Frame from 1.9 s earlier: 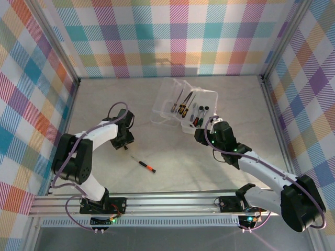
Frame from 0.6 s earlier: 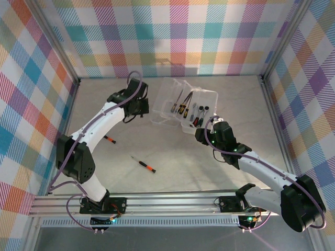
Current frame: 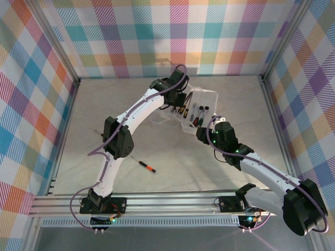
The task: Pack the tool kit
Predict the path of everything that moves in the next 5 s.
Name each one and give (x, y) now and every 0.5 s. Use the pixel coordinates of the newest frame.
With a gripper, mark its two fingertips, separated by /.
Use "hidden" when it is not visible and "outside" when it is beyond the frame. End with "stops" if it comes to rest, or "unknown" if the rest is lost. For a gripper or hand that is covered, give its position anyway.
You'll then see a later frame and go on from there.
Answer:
orange and black screwdriver: (105, 136) (105, 136) (105, 136) (105, 136) (105, 136) (105, 136) (105, 135) (106, 134) (147, 95) (176, 100) (176, 103)
robot's left gripper: (176, 101)/(177, 101) (175, 103)/(176, 104) (174, 104)/(177, 105) (173, 104)/(178, 105) (127, 110)/(139, 108) (101, 142)/(108, 135) (103, 141)/(107, 137) (106, 136)/(107, 135) (145, 90)/(147, 90) (173, 100)/(175, 101) (174, 103)/(176, 104)
robot's right gripper: (198, 130)/(206, 130) (199, 130)/(206, 131) (199, 130)/(206, 131) (199, 131)/(206, 132) (190, 133)/(199, 133) (189, 134)/(197, 134) (189, 135)/(197, 134) (189, 134)/(197, 134) (190, 134)/(199, 133) stops

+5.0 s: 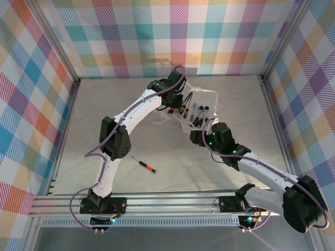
orange and black screwdriver: (143, 164) (143, 164) (143, 164) (143, 163) (143, 161) (143, 159) (151, 140) (170, 96) (170, 98) (171, 100) (170, 101)
robot's left gripper: (174, 103)/(176, 103) (173, 104)/(178, 105) (146, 111)/(158, 110) (139, 163)/(149, 159) (143, 165)/(150, 161) (143, 165)/(145, 164) (152, 140)/(153, 140) (170, 95)/(171, 96) (170, 98)/(171, 98) (172, 102)/(174, 102) (167, 96)/(175, 98)

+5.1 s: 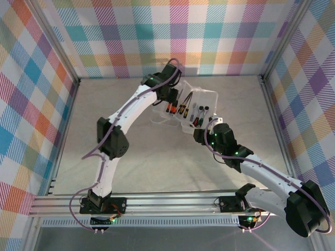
orange and black screwdriver: (174, 104) (174, 104) (174, 104) (174, 104) (174, 105) (172, 115) (170, 119) (174, 123) hidden (185, 131) (185, 131)
orange and black screwdriver: (176, 104) (176, 104) (176, 104) (176, 104) (176, 106) (174, 115) (173, 120) (177, 123) hidden (188, 131) (188, 131)
orange and black screwdriver: (170, 101) (170, 101) (170, 101) (170, 101) (170, 104) (167, 114) (166, 118) (171, 122) hidden (183, 130) (183, 130)
clear plastic toolbox with hinged lid: (185, 107) (185, 107) (185, 107) (185, 107) (184, 109) (178, 117) (171, 121) (170, 121) (176, 125) stops
robot's left gripper: (164, 94)/(172, 97) (134, 111)/(138, 109) (147, 112)/(151, 110) (153, 114)/(156, 112) (154, 118)/(154, 118) (146, 127)/(147, 127) (139, 129)/(139, 129) (147, 123)/(148, 123) (180, 127)/(185, 129) (170, 118)/(185, 124) (165, 116)/(180, 120)
robot's right gripper: (196, 130)/(205, 130) (211, 121)/(220, 124) (214, 119)/(219, 122) (213, 119)/(217, 122) (215, 118)/(219, 121) (215, 126)/(219, 129) (203, 132)/(207, 135) (197, 132)/(201, 135) (195, 133)/(199, 135) (199, 130)/(205, 133) (200, 130)/(207, 134)

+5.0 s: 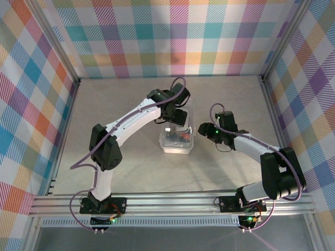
orange and black screwdriver: (185, 131) (182, 130) (177, 125) (177, 125) (176, 125) (175, 125) (177, 126) (182, 128) stops
orange and black screwdriver: (188, 131) (185, 130) (180, 126) (179, 126) (178, 126) (178, 125) (180, 127) (184, 129) stops
orange and black screwdriver: (183, 130) (180, 129) (175, 124) (174, 124) (173, 124) (173, 124) (175, 125) (179, 127) stops
clear plastic toolbox with hinged lid: (177, 126) (175, 124) (172, 121) (171, 121) (170, 121) (170, 120) (172, 121) (175, 123) stops
robot's left gripper: (165, 116)/(180, 120) (162, 119)/(174, 122) (158, 117)/(168, 118) (158, 117)/(167, 118) (158, 117)/(167, 118) (157, 117)/(166, 118) (160, 117)/(169, 118) (166, 118)/(175, 119) stops
robot's right gripper: (200, 130)/(207, 134) (199, 130)/(207, 134) (194, 126)/(200, 132) (189, 119)/(192, 127) (190, 116)/(191, 123) (192, 112)/(194, 117) (192, 114)/(196, 120) (190, 115)/(194, 120) (192, 117)/(194, 120) (194, 119)/(196, 122) (192, 120)/(194, 123)

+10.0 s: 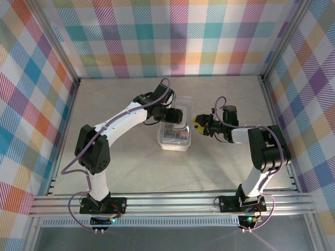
orange and black screwdriver: (183, 129) (183, 129) (183, 129) (183, 129) (183, 129) (183, 129) (181, 128) (179, 127) (178, 127) stops
orange and black screwdriver: (185, 129) (185, 129) (185, 129) (185, 129) (185, 129) (185, 129) (184, 129) (182, 128) (180, 127) stops
orange and black screwdriver: (180, 128) (180, 128) (180, 128) (180, 128) (180, 128) (180, 128) (179, 127) (176, 126) (175, 126) stops
robot's left gripper: (166, 117)/(178, 119) (156, 118)/(174, 122) (159, 118)/(177, 121) (164, 119)/(173, 119) (158, 117)/(171, 117) (162, 113)/(179, 116) (164, 117)/(177, 119) (159, 117)/(172, 117) stops
robot's right gripper: (192, 121)/(194, 126) (193, 123)/(195, 128) (193, 124)/(195, 129) (195, 121)/(198, 127) (195, 118)/(198, 125) (195, 121)/(199, 128) (195, 123)/(199, 130) (193, 120)/(195, 128) (189, 117)/(190, 126) (188, 116)/(188, 125) (188, 114)/(188, 123)

